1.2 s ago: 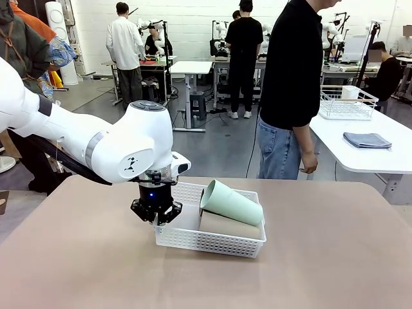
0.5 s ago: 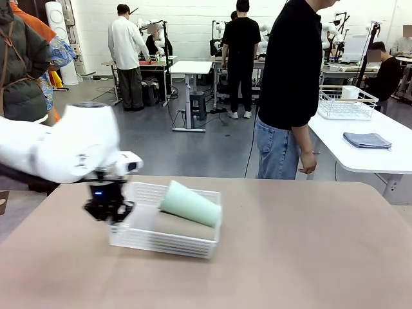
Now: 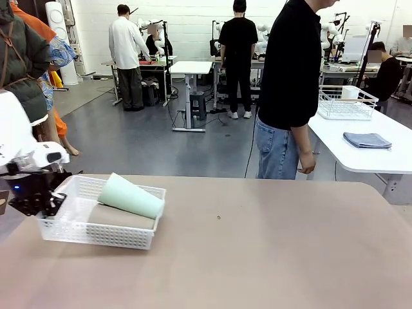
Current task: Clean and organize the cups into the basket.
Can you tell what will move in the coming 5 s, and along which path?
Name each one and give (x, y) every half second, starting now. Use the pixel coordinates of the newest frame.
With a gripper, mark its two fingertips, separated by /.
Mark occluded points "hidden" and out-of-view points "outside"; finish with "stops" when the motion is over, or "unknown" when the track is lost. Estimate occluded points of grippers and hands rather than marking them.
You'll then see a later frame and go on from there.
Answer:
white plastic basket: (102, 213) (89, 212) (91, 213) (91, 214) (90, 217) stops
mint green cup: (130, 197) (118, 195) (120, 196) (119, 198) (115, 200) stops
beige cup: (120, 223) (109, 222) (110, 223) (109, 224) (106, 227) stops
robot's left gripper: (51, 225)/(50, 225) (39, 227)/(37, 227) (41, 227)/(39, 227) (40, 225)/(38, 225) (43, 231)/(34, 231) (48, 229)/(29, 229) (52, 226)/(24, 226) (53, 224)/(21, 224) (41, 197)/(6, 197) (19, 180)/outside (19, 180)/outside

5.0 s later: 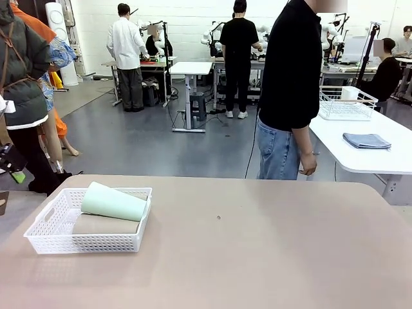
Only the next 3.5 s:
robot's left gripper: (19, 180)/outside (16, 172)/outside (4, 156)/outside outside outside stops

